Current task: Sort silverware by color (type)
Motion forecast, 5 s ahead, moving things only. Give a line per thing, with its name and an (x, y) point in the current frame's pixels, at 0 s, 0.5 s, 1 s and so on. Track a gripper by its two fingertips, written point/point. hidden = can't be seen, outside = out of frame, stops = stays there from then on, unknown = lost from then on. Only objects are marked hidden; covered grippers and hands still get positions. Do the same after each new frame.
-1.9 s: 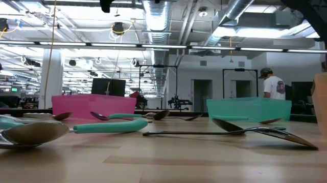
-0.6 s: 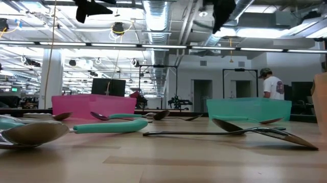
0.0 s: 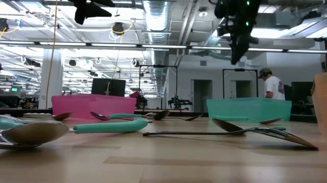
robot's left gripper: (112, 15)/(115, 7) (110, 16)/(114, 9) (109, 19)/(113, 12) (108, 21)/(113, 14) (108, 21)/(112, 14) (108, 21)/(112, 14) (110, 20)/(114, 13) (122, 32)/(124, 25) (130, 62)/(128, 59) (129, 88)/(124, 86) (122, 117)/(116, 118)
robot's right gripper: (234, 66)/(233, 65) (247, 95)/(246, 95) (246, 110)/(245, 109) (245, 119)/(244, 118) (241, 119)/(240, 119) (242, 119)/(241, 117) (237, 103)/(236, 102) (210, 69)/(209, 72) (195, 34)/(194, 40) (197, 34)/(195, 40) (199, 34)/(198, 40)

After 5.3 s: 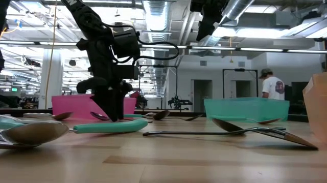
plain metal spoon: (115, 118) (114, 118) (130, 87) (145, 41) (149, 6) (150, 6) (150, 5) (153, 4) (156, 3) stops
robot's left gripper: (120, 120)/(116, 122) (118, 121)/(118, 121) (140, 97)/(140, 97) (159, 28)/(159, 28) outside outside outside outside outside stops
robot's right gripper: (199, 34)/(198, 40) (199, 33)/(198, 40) (205, 14)/(203, 23) outside outside outside outside outside outside outside outside

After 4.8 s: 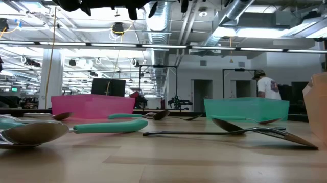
plain metal spoon: (156, 3) (157, 3) (160, 5) (194, 27) (229, 9) hidden hidden hidden hidden hidden hidden
robot's left gripper: outside outside (159, 7)/outside (149, 31)/(151, 24) (148, 34)/(150, 28) (148, 34)/(150, 28) (147, 36)/(149, 30) stops
robot's right gripper: outside outside outside (189, 22)/(189, 23) (232, 10)/(232, 11) outside outside outside outside outside outside

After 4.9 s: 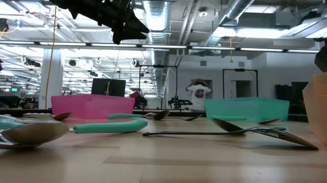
spoon with patterned white handle: (50, 116) (50, 116) (50, 116) (50, 116) (50, 116) (49, 116) (47, 114) (43, 113) (49, 112) (68, 109) (85, 105)
robot's left gripper: (146, 37)/(149, 32) (146, 37)/(149, 31) (137, 49)/(138, 42) (98, 71)/(92, 65) (73, 94)/(66, 92) (81, 99)/(81, 98) (64, 115)/(62, 119) (64, 119)/(64, 119) (74, 109)/(74, 109) (92, 104)/(92, 104) (99, 99)/(99, 99)

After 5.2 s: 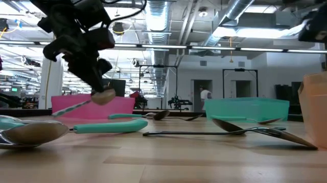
spoon with patterned white handle: (87, 102) (96, 89) (110, 77) (126, 65) (140, 36) (140, 29) (139, 27) (139, 25) (139, 23) (138, 21) (137, 18)
robot's left gripper: (104, 91)/(104, 91) (107, 74)/(107, 74) (125, 49)/(125, 49) (137, 40)/(137, 40) (140, 3)/(140, 3) (139, 1)/(139, 1) outside outside outside outside outside
robot's right gripper: outside (287, 33)/(277, 47) (203, 36)/(203, 44) (175, 18)/(177, 26) (156, 23)/(161, 30) (137, 18)/(144, 25) (137, 21)/(145, 27) (135, 18)/(140, 24) (137, 20)/(138, 21) (137, 22)/(138, 23) (134, 18)/(138, 25)

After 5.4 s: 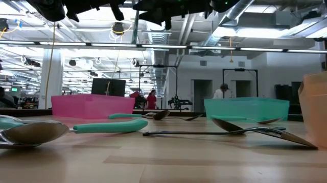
spoon with patterned white handle: (136, 16) (136, 12) (135, 13) (142, 10) (146, 12) (140, 28) (131, 34) (125, 33) (113, 44) (107, 59) (106, 73)
robot's left gripper: outside outside outside (141, 4)/outside (112, 24)/(114, 18) (100, 36)/(103, 31) (95, 44)/(98, 40) (81, 12)/(82, 6) (74, 13)/(75, 6) (73, 17)/(74, 11) (73, 19)/(74, 13)
robot's right gripper: (133, 8)/(138, 17) (128, 14)/(132, 21) (130, 19)/(131, 21) (140, 13)/(141, 14) (140, 19)/(141, 20) (135, 37)/(136, 38) (128, 45)/(129, 46) (122, 38)/(123, 39) (108, 55)/(109, 56) (103, 69)/(104, 70) (102, 91)/(103, 92)

